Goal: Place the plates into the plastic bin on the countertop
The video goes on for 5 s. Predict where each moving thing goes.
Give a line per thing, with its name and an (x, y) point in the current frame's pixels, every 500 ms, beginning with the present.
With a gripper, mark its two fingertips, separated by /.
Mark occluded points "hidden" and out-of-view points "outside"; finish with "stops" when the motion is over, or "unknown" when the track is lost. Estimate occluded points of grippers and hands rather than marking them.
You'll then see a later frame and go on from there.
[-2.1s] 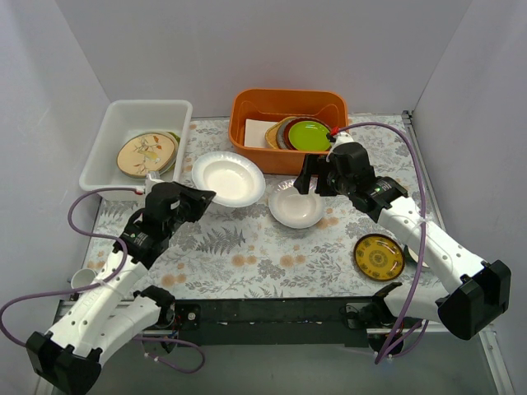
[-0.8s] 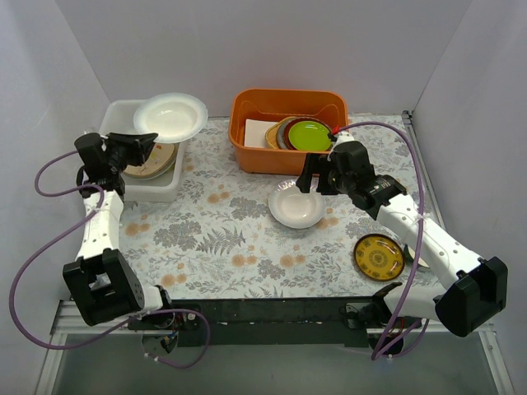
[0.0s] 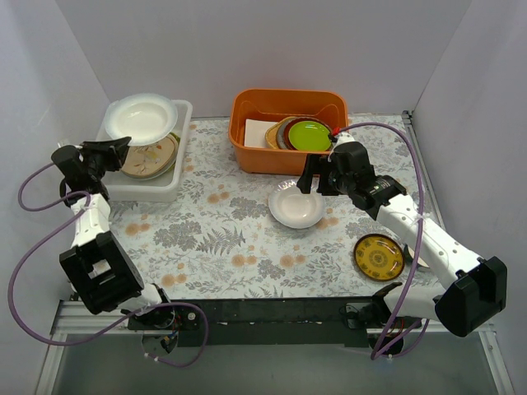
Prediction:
large white plate: (141, 119) (143, 145) (146, 150) stops
robot's left gripper: (129, 139)/(128, 137) (133, 161)/(132, 159) (135, 168)/(135, 166) (136, 167)/(135, 165) (135, 168)/(133, 155) (138, 182)/(134, 155) (141, 184)/(137, 156) (146, 186)/(148, 158) (168, 186)/(176, 162) (195, 192)/(212, 173) (227, 211)/(251, 198)

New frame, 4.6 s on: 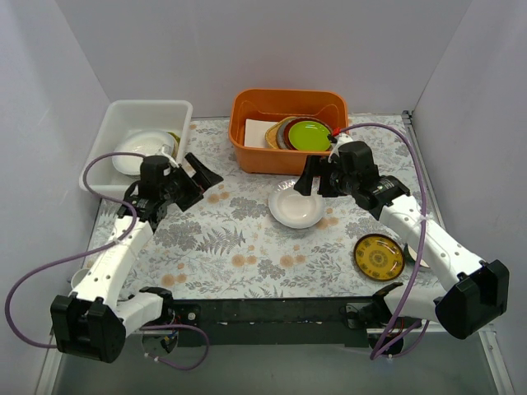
small white fluted plate: (296, 204) (296, 204) (296, 204) (296, 204) (296, 204) (296, 204) (297, 204) (295, 208) (292, 209) (285, 203) (271, 188)
robot's left gripper: (203, 196)/(222, 178) (232, 215)/(255, 202) (253, 226)/(274, 215) (263, 224)/(278, 213) (271, 220)/(281, 213) (277, 217)/(282, 212) (281, 213)/(284, 211) (278, 216)/(280, 214) (273, 214)/(276, 212) (267, 213)/(269, 211) (256, 201)/(258, 199)
robot's right gripper: (295, 186)/(320, 186) (296, 185)/(321, 186) (299, 185)/(323, 186) (301, 186)/(326, 187) (302, 186)/(327, 186) (304, 185)/(328, 186) stops

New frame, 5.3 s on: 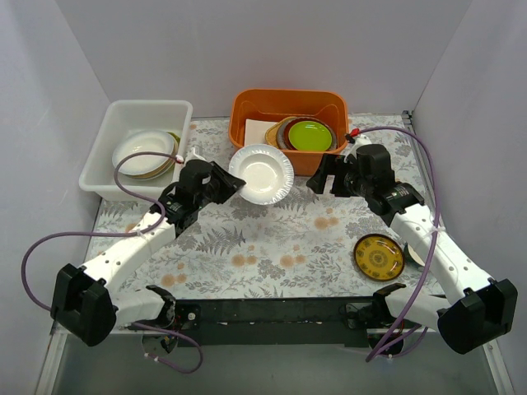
small white fluted plate: (261, 174) (223, 150) (185, 140) (152, 143) (142, 148) stops
robot's left gripper: (241, 183)/(244, 181) (206, 162)/(208, 159) (166, 154)/(166, 151) (134, 161)/(134, 158) (132, 166)/(132, 163) (132, 168)/(131, 165) (131, 168)/(131, 164) (131, 167)/(131, 163) (135, 164)/(135, 161) (135, 168)/(135, 152) (133, 168)/(134, 147)

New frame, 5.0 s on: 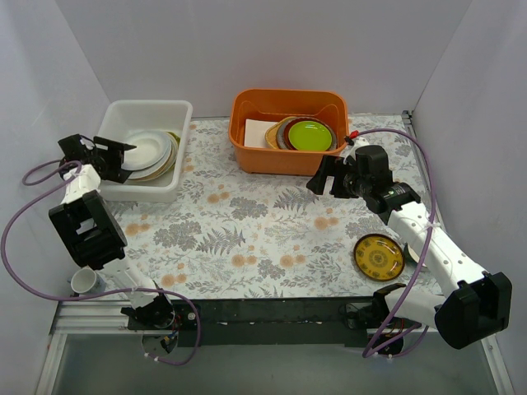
robot's left gripper: (133, 169)/(134, 147) (129, 176)/(133, 153) (116, 183)/(126, 160) (130, 169)/(147, 149) (173, 153)/(195, 137) (231, 180)/(258, 174) (278, 229)/(303, 226) (316, 248)/(334, 245) (332, 255)/(345, 253) (341, 264)/(352, 262) (351, 264)/(361, 262)
robot's right gripper: (308, 184)/(332, 187) (308, 184)/(331, 186) (308, 184)/(331, 186) (308, 183)/(332, 185) (308, 183)/(331, 185) (308, 183)/(332, 185) (317, 177)/(340, 181) (328, 179)/(350, 185) (337, 180)/(359, 186) (351, 182)/(375, 189) (360, 187)/(385, 195)

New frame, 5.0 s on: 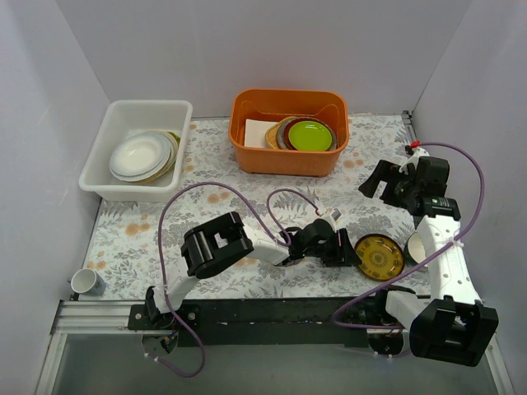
yellow patterned plate with dark rim: (379, 257) (383, 257) (383, 257) (370, 256) (357, 254) (337, 232) (318, 216) (321, 210) (321, 208) (324, 199) (331, 199)
robot's left gripper: (351, 264)/(361, 262) (361, 262)/(366, 261) (359, 262)/(361, 261) (347, 260)/(349, 260) (334, 257)/(336, 257) (317, 239)/(319, 238) (294, 225)/(296, 224) (299, 218)/(301, 218) (297, 217)/(299, 217) (303, 209)/(305, 208) (308, 208)/(312, 207)
robot's right gripper: (360, 187)/(385, 195) (365, 188)/(390, 195) (365, 188)/(390, 195) (365, 189)/(390, 196) (363, 188)/(387, 196) (359, 190)/(383, 197) (348, 193)/(365, 199) (342, 190)/(353, 194) (340, 188)/(353, 192) (336, 190)/(345, 193) (337, 191)/(338, 192)

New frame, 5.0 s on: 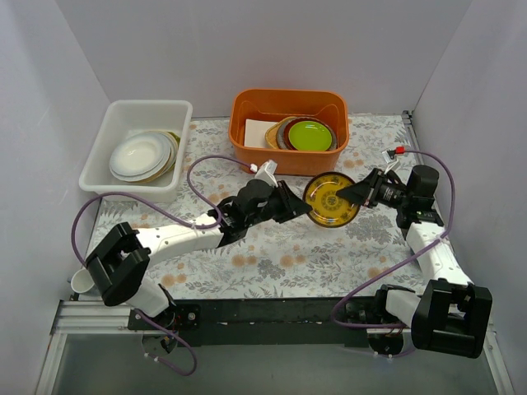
yellow patterned plate with dark rim: (331, 199) (331, 199) (329, 200) (326, 200) (311, 185) (283, 167) (241, 149) (189, 143) (158, 147) (141, 150) (136, 149)
robot's left gripper: (309, 208)/(312, 207) (311, 205)/(317, 202) (318, 204)/(320, 203) (313, 204)/(315, 203) (300, 190)/(301, 189) (272, 174)/(274, 172) (230, 157)/(231, 155) (180, 153)/(181, 151) (153, 156)/(153, 153) (136, 165)/(136, 162) (134, 163)/(133, 160)
robot's right gripper: (337, 191)/(338, 192) (336, 191)/(336, 191) (336, 192)/(336, 192) (332, 190)/(340, 193) (336, 188)/(349, 192) (338, 187)/(353, 191) (338, 187)/(353, 192) (338, 188)/(352, 192) stops

